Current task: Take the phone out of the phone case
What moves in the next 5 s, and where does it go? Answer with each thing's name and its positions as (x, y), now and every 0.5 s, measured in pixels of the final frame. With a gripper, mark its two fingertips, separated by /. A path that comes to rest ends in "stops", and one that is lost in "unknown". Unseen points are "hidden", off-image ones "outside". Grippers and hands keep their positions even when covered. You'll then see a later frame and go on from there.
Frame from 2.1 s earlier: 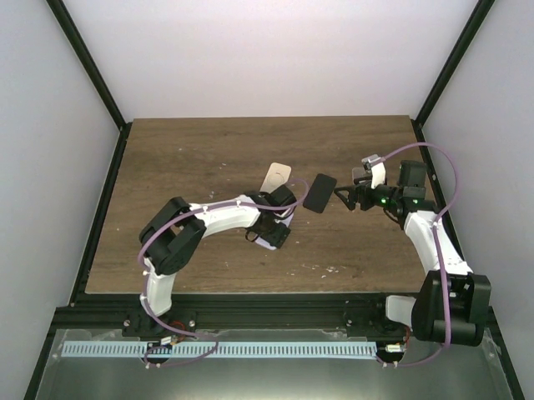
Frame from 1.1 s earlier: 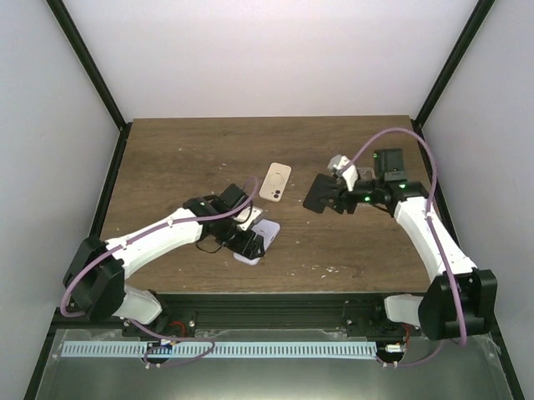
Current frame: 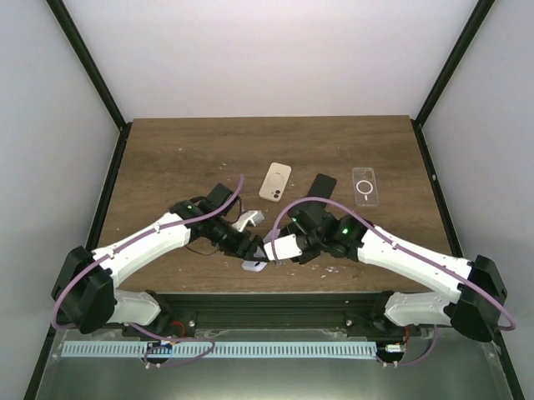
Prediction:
blue phone with black screen: (263, 250) (261, 252) (272, 248) (269, 231) (267, 231) (266, 232) (266, 234) (261, 234) (254, 233) stops
lavender phone case: (263, 250) (261, 252) (272, 248) (269, 231) (267, 231) (266, 232) (266, 234) (261, 234) (254, 233) stops
robot's left gripper: (253, 256)/(269, 259) (252, 257)/(268, 259) (219, 208)/(243, 219) (231, 218)/(242, 234) (254, 224)/(257, 235) (261, 225)/(262, 230) (263, 225)/(263, 227) (256, 221)/(256, 222) (251, 223)/(251, 225) stops
robot's right gripper: (285, 250)/(280, 236) (282, 247)/(281, 244) (296, 252)/(295, 248) (283, 240)/(283, 237) (280, 243)/(280, 240) (280, 243)/(279, 240) (280, 244)/(279, 239) (282, 252)/(277, 233) (280, 260)/(275, 243) (276, 261)/(272, 248) (275, 260)/(272, 252)

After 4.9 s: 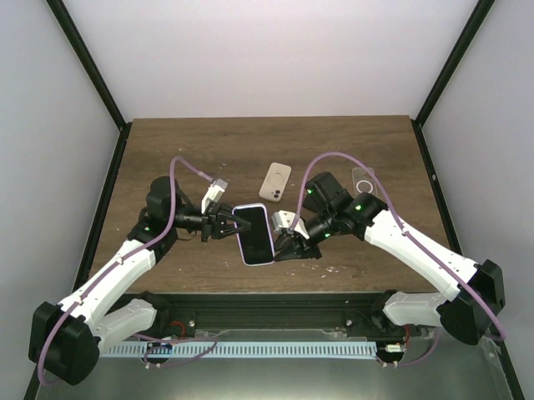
blue phone with black screen: (254, 234) (254, 233) (253, 226) (251, 217) (252, 216) (253, 217) (266, 223) (284, 233) (287, 225) stops
lavender phone case: (254, 234) (254, 233) (253, 226) (251, 217) (252, 216) (254, 217) (267, 223) (286, 233) (289, 225) stops
robot's left gripper: (251, 224)/(250, 226) (252, 223)/(251, 225) (251, 220)/(250, 222) (249, 208)/(249, 210) (249, 210)/(249, 212) (250, 208)/(250, 210) (245, 194)/(252, 197) (241, 215)/(255, 220) (260, 233)/(276, 244) (274, 232)/(287, 244) (283, 234)/(292, 246)
robot's right gripper: (275, 260)/(272, 251) (275, 258)/(273, 253) (273, 250)/(272, 247) (271, 231)/(271, 227) (268, 234)/(268, 220) (262, 229)/(262, 225) (277, 233)/(278, 232) (295, 245)/(297, 245) (293, 234)/(294, 234) (293, 239)/(294, 240) (290, 239)/(292, 239)

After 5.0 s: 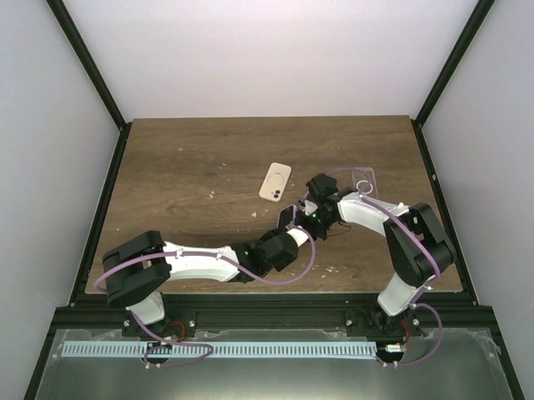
blue phone with black screen: (286, 227) (285, 227) (283, 225) (282, 225) (281, 225) (280, 226) (277, 224) (272, 220) (271, 222) (276, 225) (281, 227)
lavender phone case: (288, 227) (286, 227) (285, 225) (284, 224) (283, 224) (283, 224) (288, 217) (312, 191) (355, 174) (379, 186) (391, 184)
robot's left gripper: (283, 234)/(292, 245) (281, 237)/(287, 245) (282, 237)/(284, 241) (280, 236)/(281, 237) (279, 235)/(280, 237) (278, 235)/(279, 236) (278, 237)/(280, 238) (259, 230)/(261, 231) (260, 236)/(262, 237) (266, 239)/(267, 240) (268, 241)/(270, 242)
robot's right gripper: (290, 239)/(292, 239) (288, 238)/(289, 239) (286, 236)/(287, 237) (286, 235)/(287, 235) (287, 235)/(289, 235) (289, 235)/(291, 236) (291, 235)/(293, 235) (306, 200)/(308, 200) (364, 180)/(366, 179) (388, 203)/(390, 203) (401, 192)/(403, 192)

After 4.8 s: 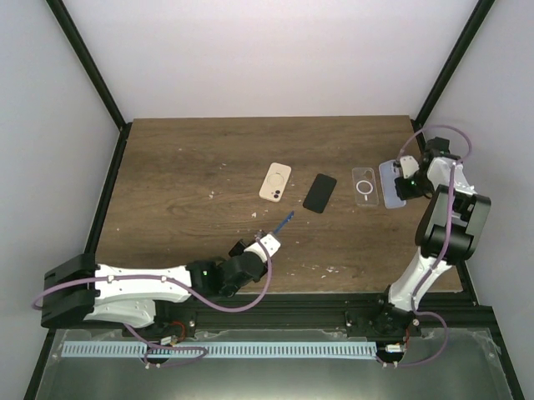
blue phone with black screen: (279, 227) (283, 227) (287, 221) (290, 200) (285, 193) (289, 187) (290, 191) stops
robot's left gripper: (267, 241)/(269, 242) (270, 242)/(271, 243) (286, 230)/(287, 232) (284, 205)/(285, 206) (279, 201)/(280, 202) (287, 192)/(288, 193) (287, 206)/(290, 212) (284, 202)/(295, 217) (255, 178)/(278, 190) (255, 181)/(277, 192) (250, 179)/(271, 189)
robot's right gripper: (399, 195)/(401, 194) (399, 194)/(405, 193) (388, 186)/(401, 185) (349, 189)/(364, 185) (348, 184)/(362, 178) (346, 187)/(360, 183) stops

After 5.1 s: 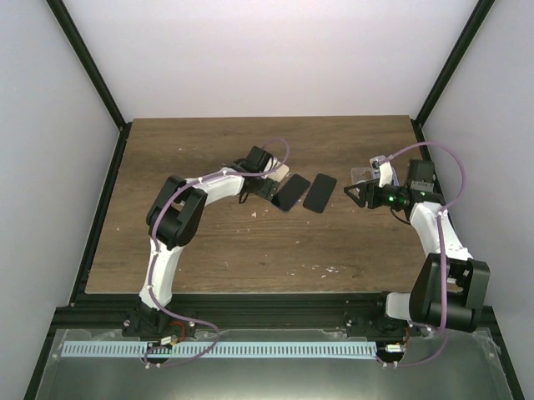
phone in beige case: (270, 180) (270, 180) (264, 186) (253, 222) (260, 250) (262, 259) (262, 262) (262, 264) (272, 244) (286, 215) (278, 211)
robot's left gripper: (249, 178)/(272, 189) (251, 176)/(272, 187) (244, 187)/(264, 195) (235, 227)/(255, 233) (247, 258)/(261, 260) (253, 263)/(264, 264) (253, 266)/(265, 266) (254, 267)/(265, 267) (249, 242)/(262, 250) (244, 225)/(254, 235) (260, 204)/(265, 212)
robot's right gripper: (345, 190)/(358, 186) (345, 189)/(358, 185) (345, 189)/(358, 186) (340, 193)/(350, 187) (293, 239)/(292, 219) (287, 254)/(280, 238) (280, 258)/(275, 249) (278, 255)/(275, 251) (298, 254)/(297, 250) (300, 218)/(301, 215) (294, 220)/(294, 218)

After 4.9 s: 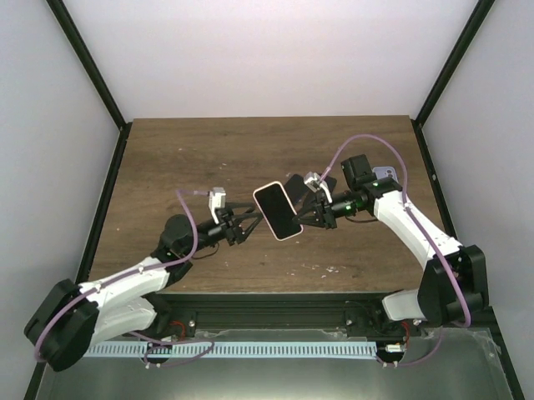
phone in beige case: (278, 211) (278, 212) (277, 211) (271, 201) (268, 205) (263, 207) (263, 211) (263, 212) (261, 208) (261, 198) (262, 195)
robot's left gripper: (256, 206)/(262, 215) (273, 204)/(275, 208) (276, 207)/(276, 208) (263, 184)/(264, 186) (266, 196)/(265, 197) (264, 197)/(263, 198) (263, 202)/(262, 203) (263, 202)/(262, 203) (262, 200)/(261, 201) (262, 190)/(261, 191) (262, 188)/(262, 189)
robot's right gripper: (294, 220)/(294, 218) (293, 222)/(293, 220) (294, 224)/(294, 221) (300, 228)/(302, 199) (287, 224)/(286, 205) (277, 236)/(275, 222) (275, 240)/(273, 230) (275, 239)/(274, 231) (273, 234)/(272, 227) (274, 219)/(275, 212) (272, 215)/(275, 206)

